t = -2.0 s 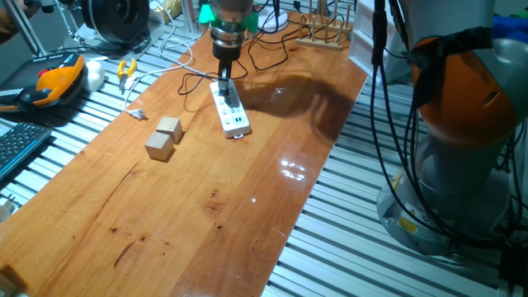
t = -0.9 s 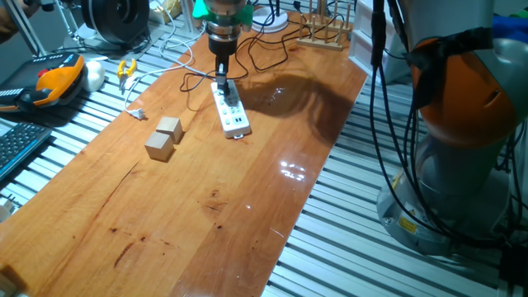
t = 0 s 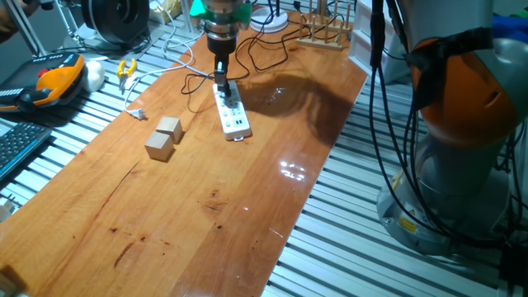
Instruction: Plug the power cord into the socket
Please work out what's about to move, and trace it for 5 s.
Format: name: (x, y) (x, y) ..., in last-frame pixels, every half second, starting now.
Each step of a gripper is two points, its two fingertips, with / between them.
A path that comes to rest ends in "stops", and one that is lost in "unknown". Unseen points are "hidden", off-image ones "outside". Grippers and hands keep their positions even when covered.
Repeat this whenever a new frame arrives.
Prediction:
gripper: (220, 89)/(222, 82) (224, 89)/(225, 83) (225, 91)/(225, 87) (224, 93)/(224, 88) (224, 94)/(224, 90) (227, 93)/(228, 89) (225, 89)/(226, 85) (225, 93)/(226, 88) (226, 97)/(227, 93) (226, 99)/(227, 94) (222, 97)/(226, 84)

